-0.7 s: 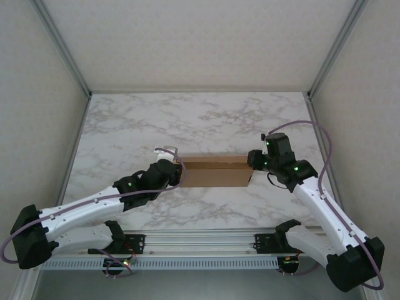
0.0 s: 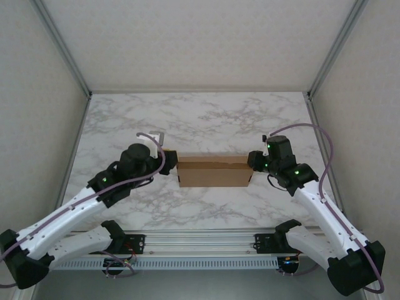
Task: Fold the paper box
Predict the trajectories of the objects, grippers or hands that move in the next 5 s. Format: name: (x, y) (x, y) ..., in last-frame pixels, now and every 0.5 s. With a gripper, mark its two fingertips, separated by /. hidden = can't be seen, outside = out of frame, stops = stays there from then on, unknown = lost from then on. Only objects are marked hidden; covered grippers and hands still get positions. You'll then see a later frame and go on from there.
brown cardboard box: (215, 171) (215, 171) (215, 171) (214, 172) (214, 172) (213, 172) (212, 173) (209, 170) (205, 166) (202, 163) (203, 173)
robot's left gripper: (169, 151)/(176, 151) (178, 157)/(181, 157) (176, 161)/(179, 160) (176, 162)/(178, 162) (175, 164)/(177, 164) (173, 168)/(177, 166) (171, 168)/(175, 166) (172, 163)/(175, 162) (167, 152)/(170, 152) (164, 164)/(166, 164) (160, 178)/(171, 177)
robot's right gripper: (251, 157)/(257, 158) (251, 157)/(257, 158) (251, 157)/(257, 158) (251, 158)/(257, 159) (249, 159)/(255, 161) (248, 159)/(253, 161) (248, 161)/(253, 163) (245, 159)/(249, 161) (240, 146)/(244, 147) (237, 161)/(240, 161) (236, 180)/(246, 179)

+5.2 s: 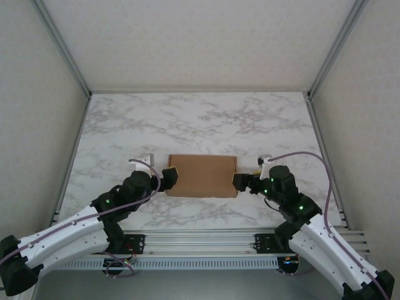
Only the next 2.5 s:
robot's left gripper: (152, 168)/(173, 167) (115, 135)/(139, 131) (104, 148)/(127, 142) (106, 146)/(128, 141) stops
robot's right gripper: (234, 175)/(253, 173) (250, 150)/(273, 147) (262, 152)/(283, 154) (260, 144)/(280, 145) stops

